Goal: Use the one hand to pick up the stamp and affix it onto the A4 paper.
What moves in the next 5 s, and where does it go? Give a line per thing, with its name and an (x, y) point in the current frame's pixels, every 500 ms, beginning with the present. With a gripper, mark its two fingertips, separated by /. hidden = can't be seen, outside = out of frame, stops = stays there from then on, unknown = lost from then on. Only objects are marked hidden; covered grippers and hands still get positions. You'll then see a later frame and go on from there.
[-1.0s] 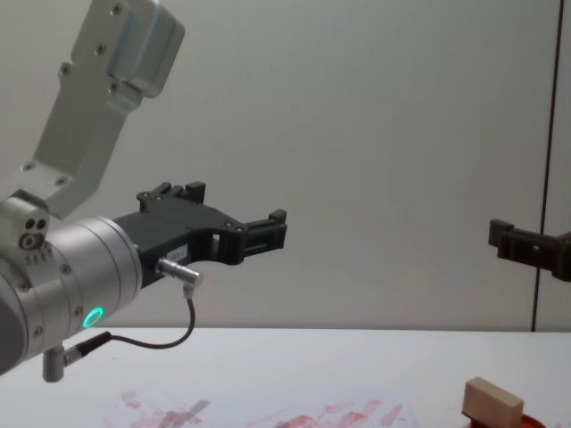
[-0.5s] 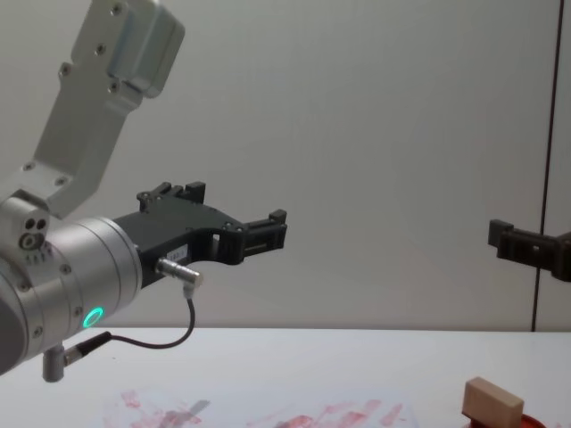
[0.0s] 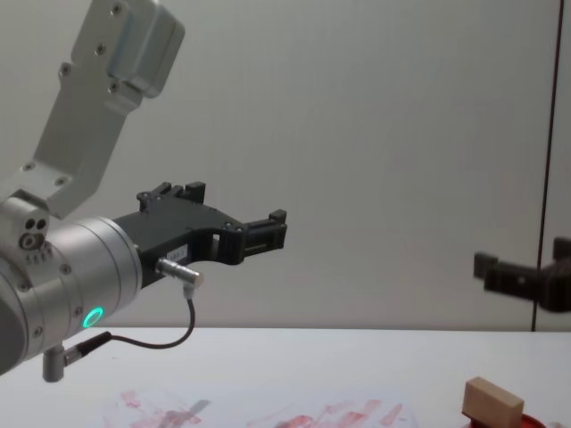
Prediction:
wooden block stamp: (492, 406) (492, 406) (492, 406) (492, 406) (492, 400) (467, 381) (423, 374) (395, 399) (387, 419) (386, 421) (404, 372)
robot's right gripper: (475, 266)/(549, 250) (459, 346)/(525, 321) (454, 394)/(517, 364) (464, 412)/(507, 390) (484, 409)/(498, 401) (461, 384)/(474, 377) (408, 380)/(421, 372) (382, 407)/(396, 399) (375, 426)/(388, 419) outside/(387, 424) (388, 379)/(402, 372)

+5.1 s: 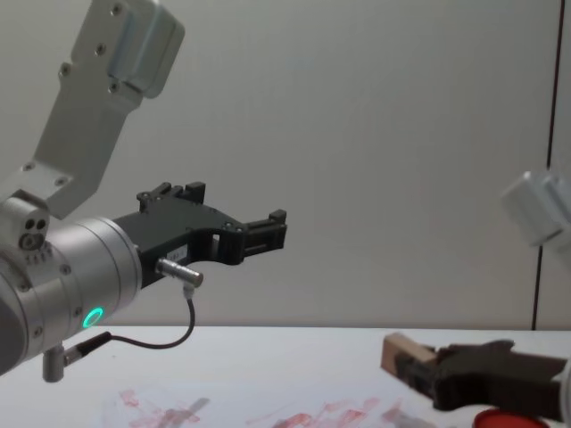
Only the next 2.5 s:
wooden block stamp: (409, 359) (453, 350) (477, 373) (501, 396) (509, 411) (509, 411)
robot's right gripper: (397, 365)/(411, 359) (443, 356)/(457, 349) (470, 386)/(484, 379) (491, 402)/(504, 395) (493, 422)/(521, 409) (468, 375)/(525, 351)

